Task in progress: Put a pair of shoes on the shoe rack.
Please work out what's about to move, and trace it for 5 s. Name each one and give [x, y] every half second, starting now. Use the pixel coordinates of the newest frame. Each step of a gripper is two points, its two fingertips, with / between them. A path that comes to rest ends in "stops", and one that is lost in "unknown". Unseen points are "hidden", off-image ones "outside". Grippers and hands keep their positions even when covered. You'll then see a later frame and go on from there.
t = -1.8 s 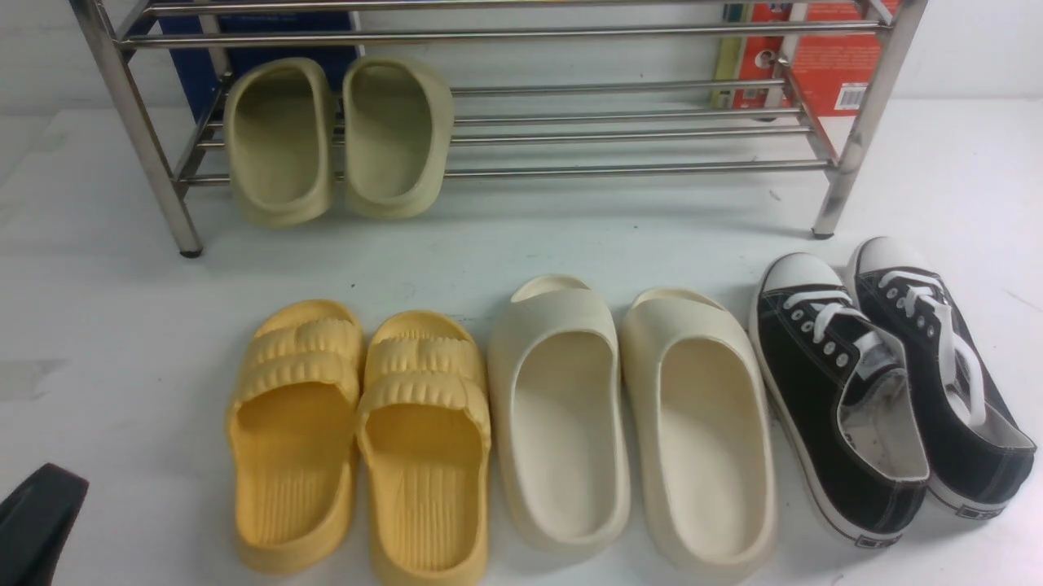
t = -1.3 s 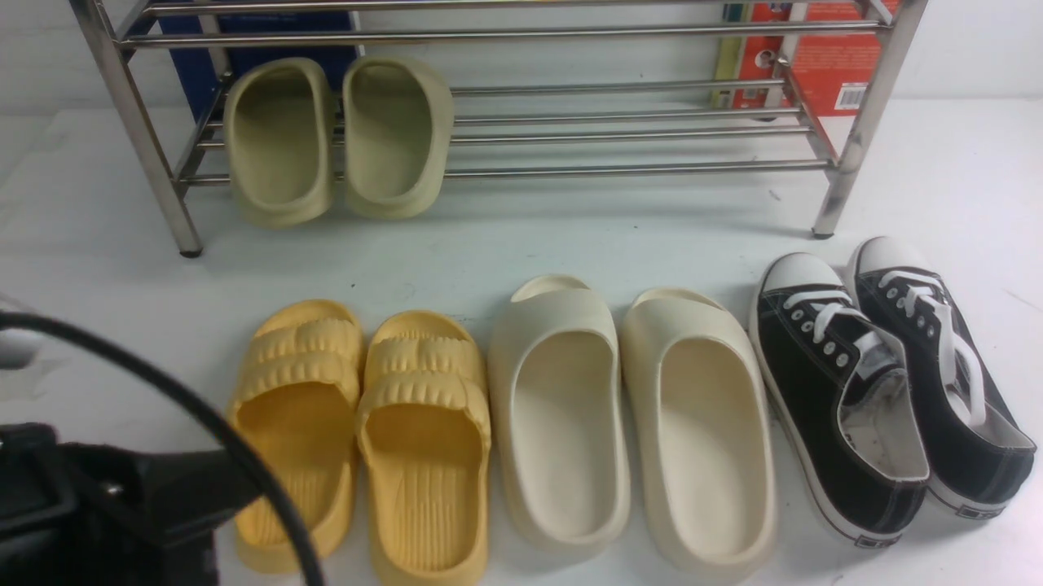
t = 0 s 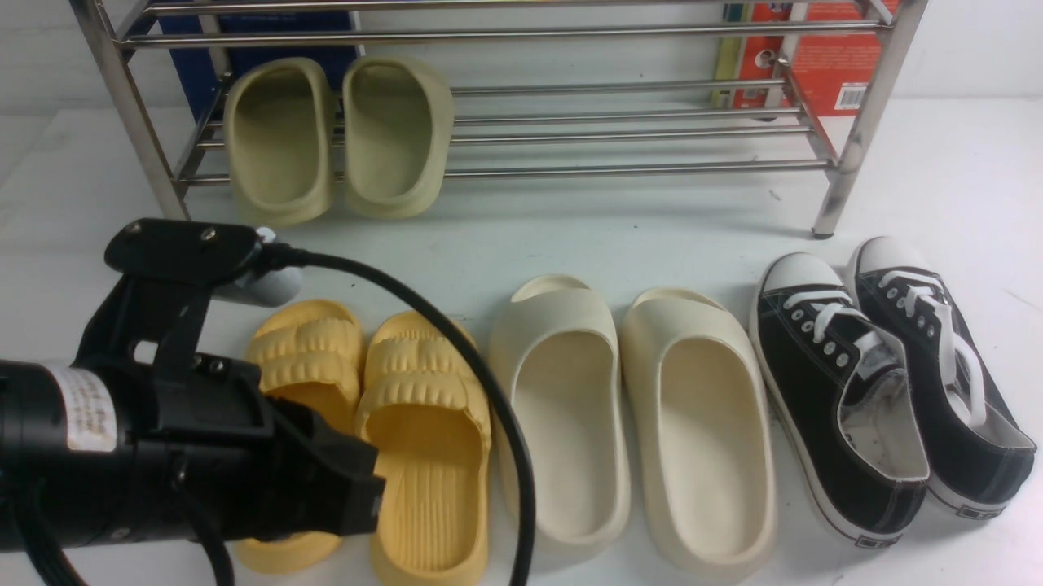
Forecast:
cream slipper: [559, 417] [559, 417] [559, 417] [561, 415] [565, 412] [559, 344] [552, 259] [544, 173] [540, 142] [545, 129] [549, 124]
robot's left gripper: [365, 466]/[365, 466] [404, 459]/[404, 459] [522, 395]/[522, 395] [501, 371]/[549, 380] [516, 371]/[526, 373] [529, 279]/[535, 279] [537, 195]/[543, 196] [494, 132]/[499, 133] [495, 113]/[500, 113] [491, 94]/[496, 94] [495, 85]/[500, 85]

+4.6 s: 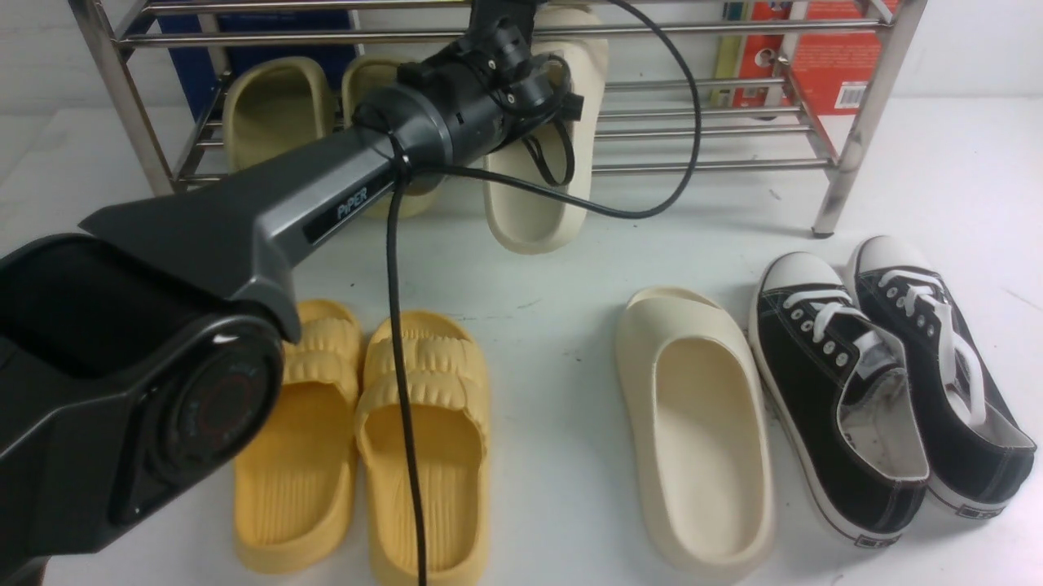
cream slipper: [546, 127] [549, 124] [548, 122] [548, 120] [541, 120] [536, 119] [532, 146] [525, 188] stops
robot's left gripper: [495, 92]/[500, 93] [497, 87]/[502, 88] [495, 87]/[500, 88] [492, 87]/[505, 88] [486, 87]/[516, 88] [492, 63]/[517, 65] [481, 94]/[509, 92] [484, 75]/[529, 71] [478, 88]/[520, 88] [561, 258]/[561, 258] [585, 349]/[585, 349]

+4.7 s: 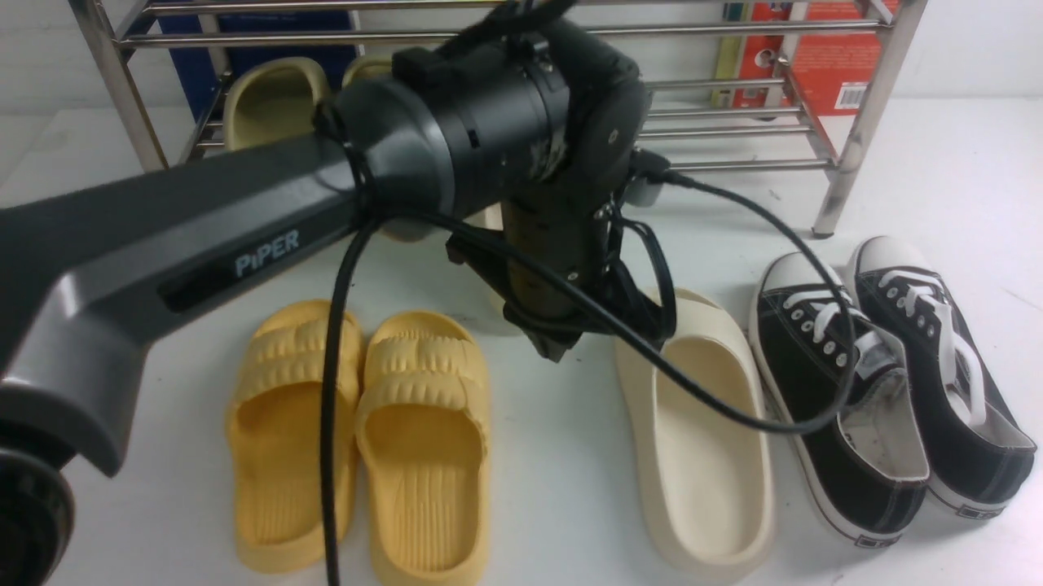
cream slipper: [526, 195] [526, 195] [526, 195] [526, 193] [525, 181] [524, 169] [519, 142] [516, 125] stops
robot's left gripper: [564, 342]/[564, 342] [568, 340]/[568, 340] [558, 348]/[558, 348] [561, 365]/[561, 365] [564, 357]/[564, 357] [549, 328]/[549, 328] [565, 221]/[565, 221] [546, 143]/[546, 143] [574, 177]/[574, 177] [570, 207]/[570, 207] [549, 174]/[549, 174]

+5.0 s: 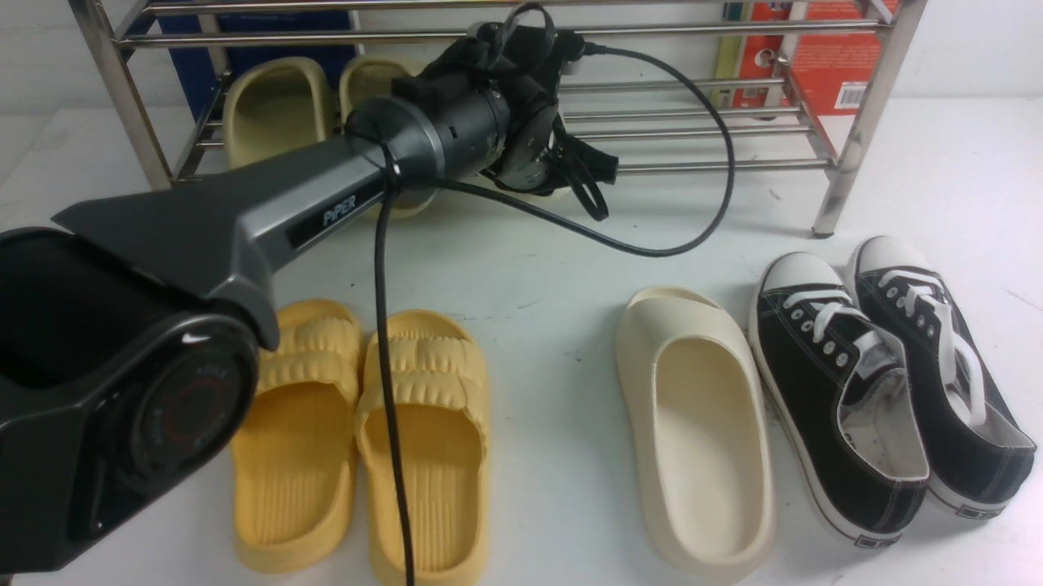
cream slipper: [697, 431] [697, 431] [697, 431] [697, 431] [697, 431] [697, 431] [697, 431] [697, 431] [691, 430] [706, 448] [673, 254]
robot's left gripper: [549, 174]/[549, 174] [527, 199]/[527, 199] [348, 346]/[348, 346] [253, 402]/[253, 402] [113, 507]/[114, 507] [85, 540]/[87, 540] [89, 544]/[92, 545] [89, 544]/[92, 545] [88, 544]/[93, 545] [88, 544]/[94, 545] outside
robot's right gripper: outside outside outside outside outside outside [880, 431]/[887, 429] [739, 455]/[794, 432] [721, 428]/[758, 418] [747, 426]/[762, 422] [725, 243]/[741, 240]

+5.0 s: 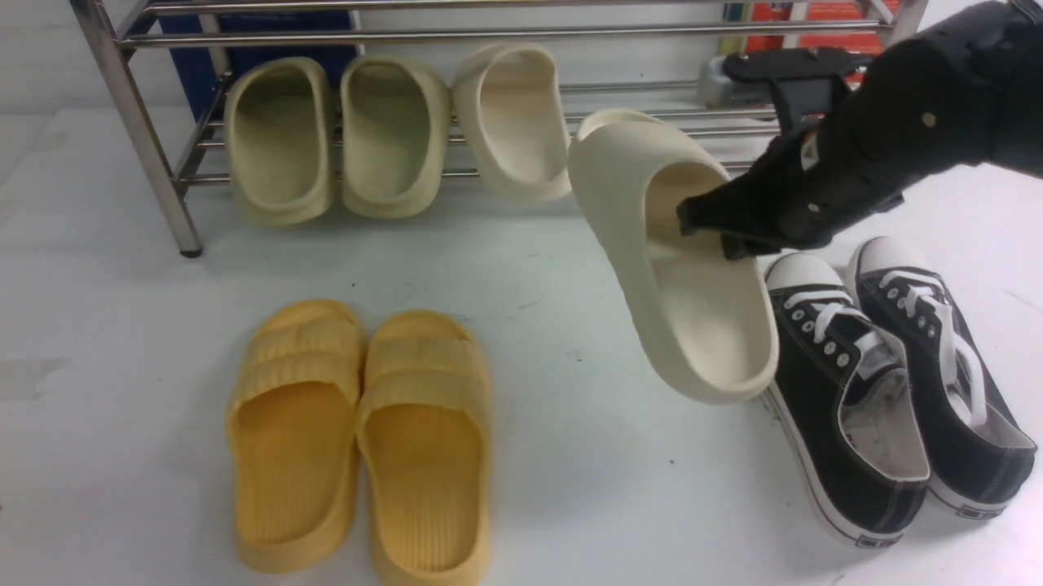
cream slipper: [673, 254] [660, 173] [636, 145] [620, 126] [619, 122] [624, 129] [626, 136] [624, 140] [623, 138] [620, 125] [618, 119]
robot's left gripper: outside outside [39, 553]/[53, 550] outside stops
robot's right gripper: [725, 243]/[741, 240] [708, 173]/[722, 173] [676, 159]/[689, 159] [669, 132]/[682, 132] [662, 120]/[674, 120] [661, 112]/[677, 111] [655, 97]/[697, 97] [695, 160]/[699, 158] [656, 242]/[657, 242] [638, 223]/[639, 222] [649, 215]/[650, 215]

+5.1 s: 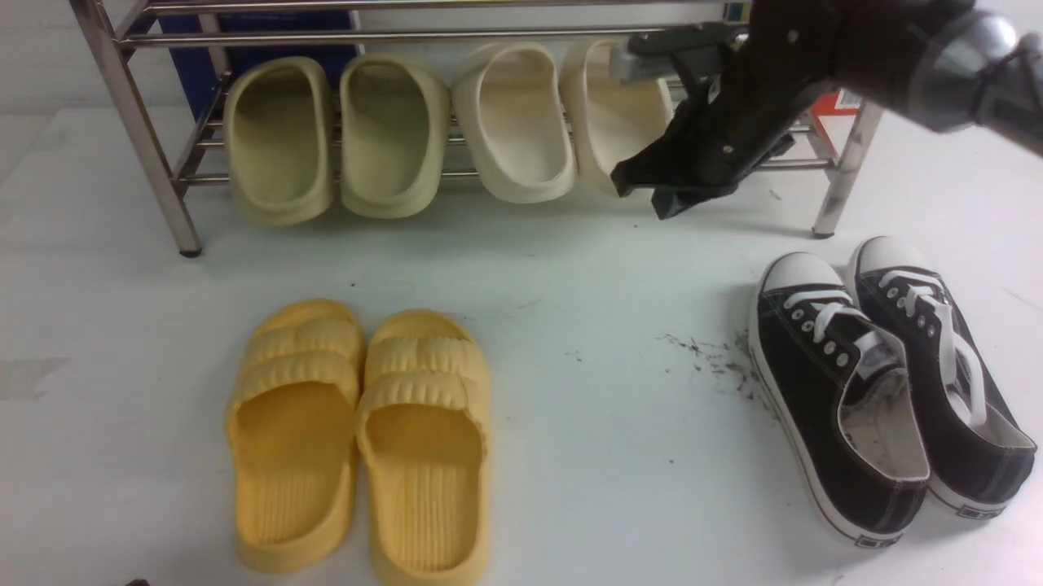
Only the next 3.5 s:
robot's right gripper: [658, 208]/[660, 208] [802, 245]/[805, 244] [931, 276]/[931, 276] outside outside stops

